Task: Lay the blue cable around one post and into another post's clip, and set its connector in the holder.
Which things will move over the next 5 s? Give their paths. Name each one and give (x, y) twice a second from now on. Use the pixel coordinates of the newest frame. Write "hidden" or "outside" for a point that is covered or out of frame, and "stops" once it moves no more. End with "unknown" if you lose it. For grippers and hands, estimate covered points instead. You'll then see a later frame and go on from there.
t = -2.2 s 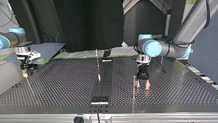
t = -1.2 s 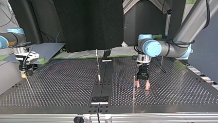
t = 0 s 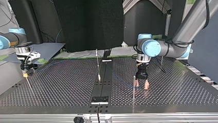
robot's left gripper: (141, 83) (143, 80) (135, 75) (139, 72) (144, 69) (149, 75) (142, 79) (145, 85) (142, 80) (136, 70) (137, 70)

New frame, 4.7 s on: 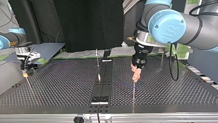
robot's left gripper: (136, 70) (139, 71) (144, 72) (144, 72) (144, 72) (140, 66) (126, 59) (123, 52) (123, 47) (125, 42) (127, 37)

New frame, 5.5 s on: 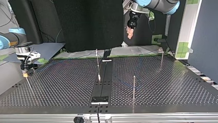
robot's left gripper: (130, 32) (132, 26) (130, 31) (131, 35) (132, 38) (133, 39) stops

